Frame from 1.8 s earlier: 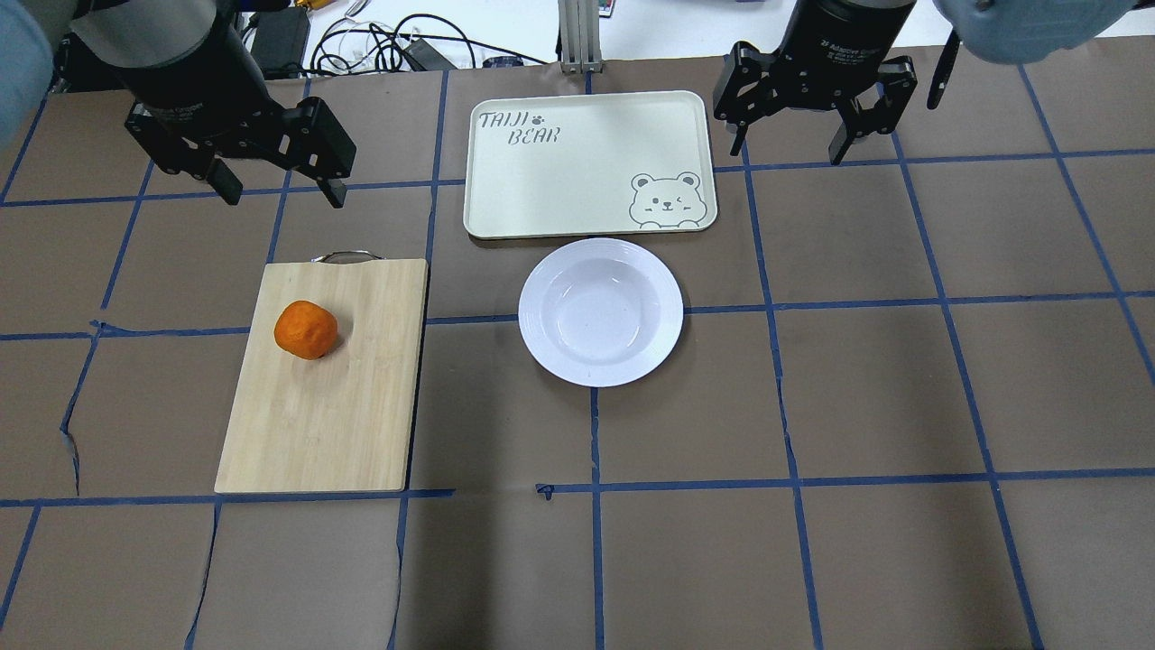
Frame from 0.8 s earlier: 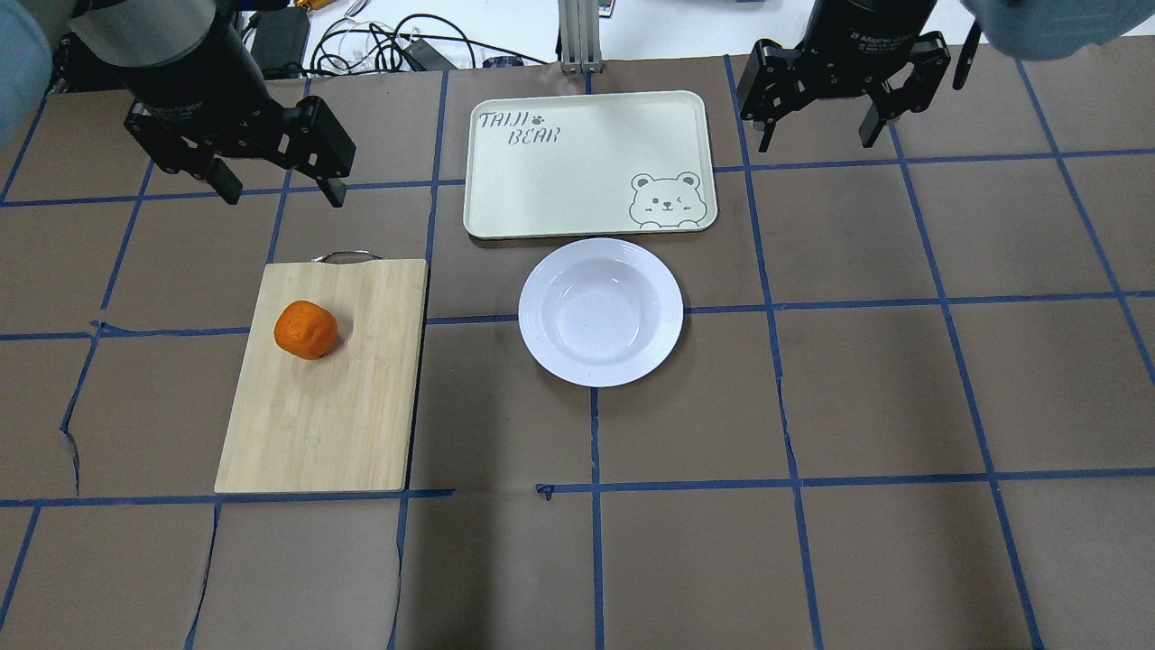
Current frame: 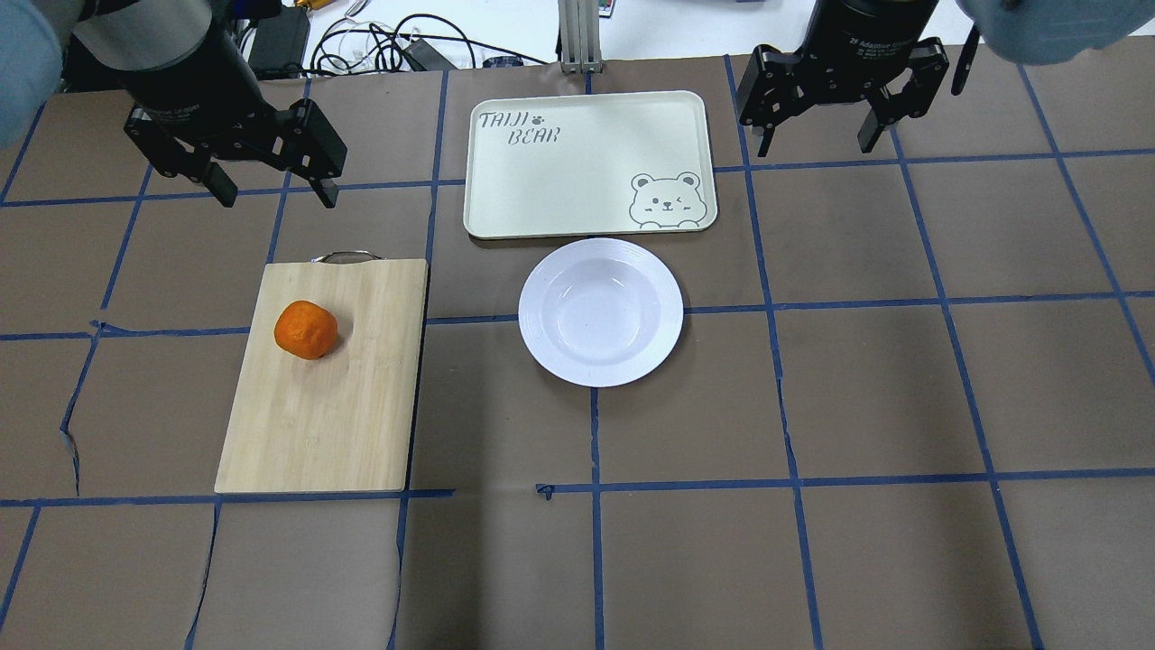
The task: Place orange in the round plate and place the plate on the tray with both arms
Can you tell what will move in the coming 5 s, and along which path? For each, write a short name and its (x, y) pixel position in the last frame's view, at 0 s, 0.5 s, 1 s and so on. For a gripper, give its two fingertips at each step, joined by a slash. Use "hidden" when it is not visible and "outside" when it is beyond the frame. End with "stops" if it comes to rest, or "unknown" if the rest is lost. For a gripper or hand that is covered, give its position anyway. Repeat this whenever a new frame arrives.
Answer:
orange: (307, 329) (307, 329) (307, 329) (307, 329) (305, 326) (318, 307) (435, 297) (575, 300) (594, 311) stops
robot's left gripper: (237, 203)/(329, 203) (240, 262)/(319, 262) (278, 302)/(341, 314) (278, 309)/(337, 327) (286, 320)/(332, 336) (301, 294)/(350, 307) (441, 280)/(493, 278) (553, 300)/(603, 288) (566, 308)/(624, 293) (491, 251)/(564, 235) (388, 223)/(480, 210)
robot's right gripper: (763, 150)/(859, 147) (768, 149)/(863, 145) (770, 151)/(864, 149) (769, 154)/(863, 152) (768, 155)/(863, 153) (769, 155)/(863, 153) (769, 158)/(863, 156) (769, 160)/(863, 158) (770, 161)/(863, 160) (772, 165)/(865, 164) (736, 187)/(818, 198)

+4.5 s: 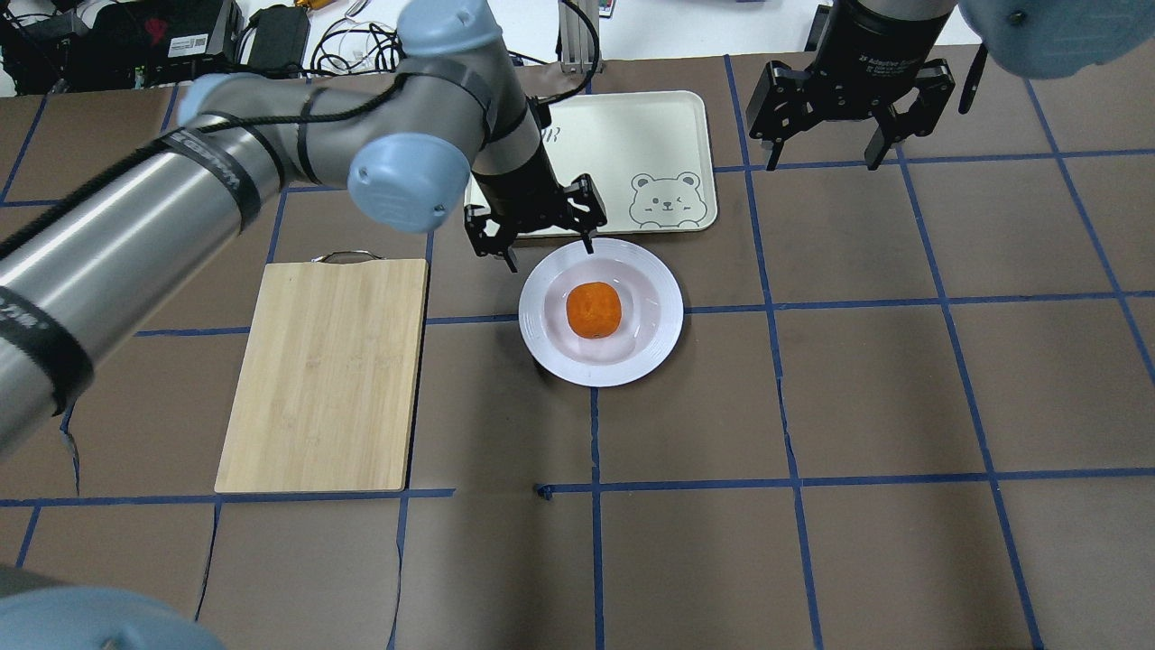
orange: (594, 311) (594, 311) (594, 311) (594, 311) (594, 311) (594, 311) (594, 311) (594, 311) (592, 307) (589, 297) (585, 287)
robot's left gripper: (483, 248)/(557, 233) (385, 222)/(477, 210) (342, 219)/(432, 211) (293, 223)/(386, 213) stops
robot's right gripper: (771, 165)/(864, 165) (733, 189)/(813, 200) (678, 233)/(737, 242) (663, 281)/(703, 303) (657, 288)/(690, 318) (654, 288)/(683, 318) (652, 298)/(680, 326) (649, 307)/(673, 332) (645, 317)/(664, 336) (649, 327)/(656, 334) (650, 321)/(653, 324)

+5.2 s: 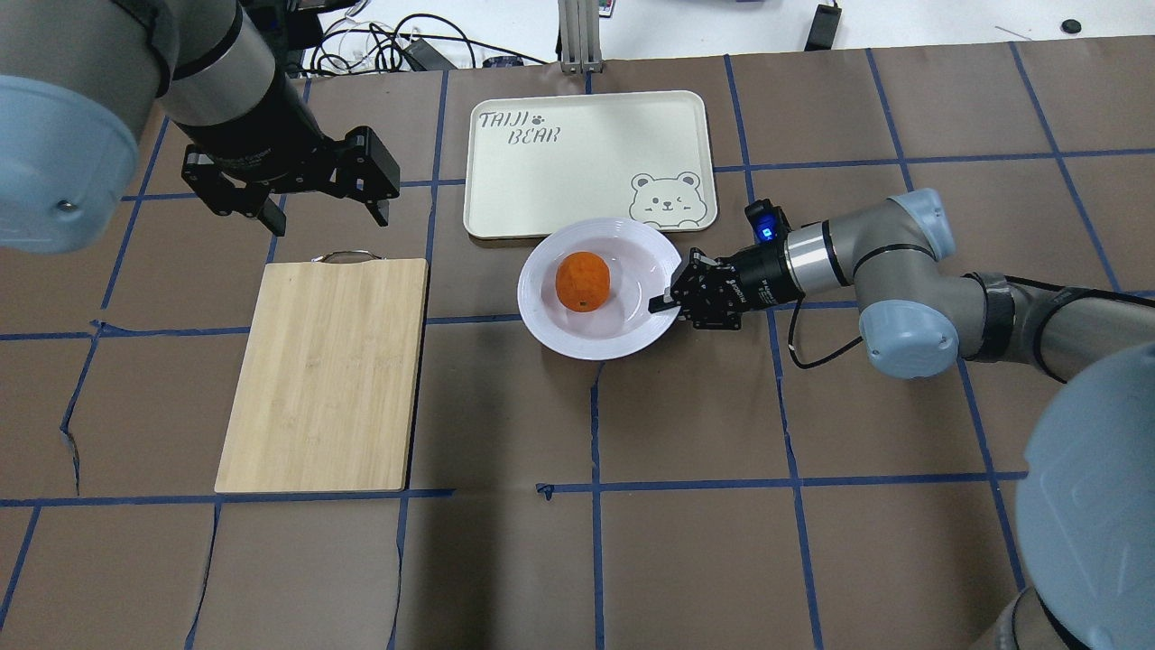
orange: (583, 282) (580, 194) (593, 131) (596, 125) (587, 143) (584, 152) stops
white round plate: (601, 289) (611, 200) (619, 138) (621, 132) (614, 149) (611, 157) stops
robot's right gripper: (651, 308)/(655, 312) (660, 227)/(663, 231) (666, 146)/(668, 151) (663, 158)/(665, 163) (656, 171)/(659, 176) (651, 171)/(660, 187) (661, 133)/(692, 179) (695, 119)/(744, 161) (761, 147)/(841, 170) (816, 145)/(910, 160) (821, 144)/(915, 157)

